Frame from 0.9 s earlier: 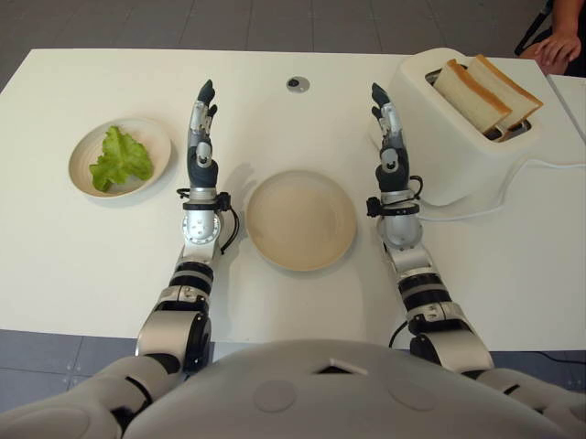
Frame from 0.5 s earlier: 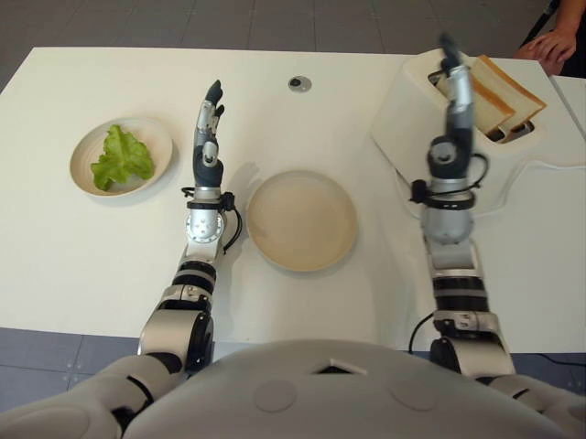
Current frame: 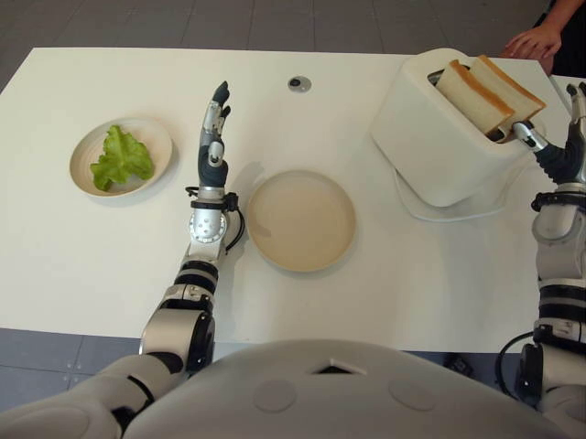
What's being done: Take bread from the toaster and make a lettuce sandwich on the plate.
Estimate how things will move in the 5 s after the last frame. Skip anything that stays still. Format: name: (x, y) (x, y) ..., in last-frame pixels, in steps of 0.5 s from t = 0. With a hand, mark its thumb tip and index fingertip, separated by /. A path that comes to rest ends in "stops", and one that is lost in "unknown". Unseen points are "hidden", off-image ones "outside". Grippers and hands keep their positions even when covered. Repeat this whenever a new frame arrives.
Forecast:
white bread slice: (505, 95) (527, 61) (440, 108) (299, 212) (299, 213) (298, 213) (297, 211) (296, 207) stops
green lettuce leaf: (120, 159) (120, 159) (120, 159) (120, 159) (120, 159) (116, 160) (169, 169) (236, 180) (290, 190) (292, 197) (294, 205)
round beige plate: (300, 220) (300, 220) (300, 220) (300, 220) (300, 220) (300, 220) (298, 217) (296, 213) stops
left robot hand: (217, 141)/(225, 81) (218, 141)/(226, 82) (217, 141)/(225, 82) (215, 139)/(222, 80) (184, 129)/(153, 67) (137, 167)/(114, 137) (172, 184)/(161, 162) (229, 192)/(227, 169) (274, 198)/(280, 172) (277, 197)/(282, 156) (279, 196)/(283, 140)
right robot hand: (516, 126)/(570, 85) (554, 85)/(577, 65) (468, 111)/(474, 98) (317, 191)/(323, 170) (343, 191)/(336, 140) (344, 194)/(329, 129) (355, 188)/(340, 117) (371, 179)/(357, 102) (395, 165)/(388, 84) (455, 129)/(481, 54) (514, 92)/(574, 23)

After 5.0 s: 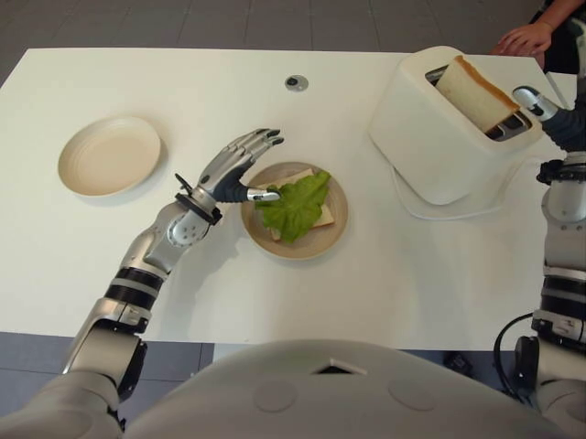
white bread slice: (295, 205) (295, 205) (295, 205) (293, 206) (287, 216) (288, 233) (289, 230) (291, 226) (296, 193) (302, 145) (302, 144)
white bread slice: (475, 95) (419, 119) (363, 143) (304, 194) (297, 196) (297, 218) (298, 211) (300, 204) (303, 171) (307, 127) (307, 125)
green lettuce leaf: (294, 205) (294, 205) (294, 205) (294, 203) (293, 199) (295, 214) (295, 207) (295, 201) (299, 168) (305, 123) (305, 121)
round beige plate: (294, 210) (294, 210) (294, 210) (293, 212) (287, 222) (283, 237) (286, 232) (289, 227) (295, 191) (302, 140) (302, 138)
left robot hand: (279, 196)/(283, 140) (270, 185)/(271, 122) (261, 174)/(259, 103) (226, 156)/(218, 75) (275, 230)/(299, 161) (286, 244)/(295, 224) (275, 273)/(288, 258) (263, 303)/(280, 292) (264, 274)/(278, 264) (244, 178)/(253, 149) (200, 139)/(211, 91)
right robot hand: (514, 92)/(574, 23) (450, 109)/(487, 60) (386, 126)/(399, 97) (316, 170)/(318, 154) (303, 170)/(304, 155) (300, 200)/(301, 186) (319, 247)/(312, 235) (337, 294)/(323, 284) (335, 273)/(322, 263) (357, 175)/(349, 144) (420, 138)/(406, 81)
human hand: (501, 40)/(497, 52) (501, 40)/(497, 52) (501, 40)/(497, 52) (501, 40)/(497, 52) (500, 39)/(496, 52) (500, 40)/(496, 52) (500, 41)/(496, 53) (499, 41)/(496, 54) (499, 42)/(495, 54) (501, 43)/(497, 54) (514, 43)/(506, 53)

